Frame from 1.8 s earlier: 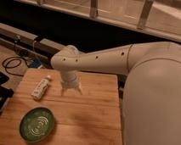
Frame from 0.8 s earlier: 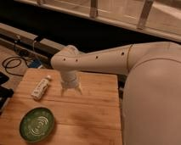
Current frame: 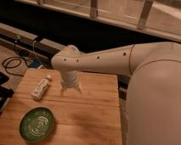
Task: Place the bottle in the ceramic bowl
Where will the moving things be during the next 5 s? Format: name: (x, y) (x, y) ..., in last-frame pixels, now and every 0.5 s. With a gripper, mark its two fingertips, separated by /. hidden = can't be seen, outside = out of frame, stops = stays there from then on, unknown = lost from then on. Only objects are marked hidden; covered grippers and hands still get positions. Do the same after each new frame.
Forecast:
robot's right gripper: (63, 95)/(81, 93) (51, 80)/(69, 78) (46, 76)/(65, 74) (49, 77)/(67, 74) (44, 73)/(61, 69) (39, 71)/(56, 67) (39, 73)/(55, 69) (36, 78)/(52, 74) (36, 80)/(52, 76) (31, 85)/(47, 80) (32, 88)/(46, 84)

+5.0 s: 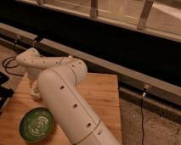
small white bottle: (41, 88) (40, 88) (40, 88) (39, 87) (48, 84) (51, 88) (48, 99) (45, 104) (43, 106) (37, 121) (37, 121)
robot's right gripper: (32, 88)/(46, 84) (34, 90)/(48, 85) (36, 90)/(45, 87) (39, 87)/(40, 86) (46, 79)/(47, 78) (51, 84)/(52, 84) (44, 99)/(45, 98) (44, 100)/(45, 100) (40, 102)/(41, 102) (33, 118)/(35, 117) (28, 121)/(40, 114)

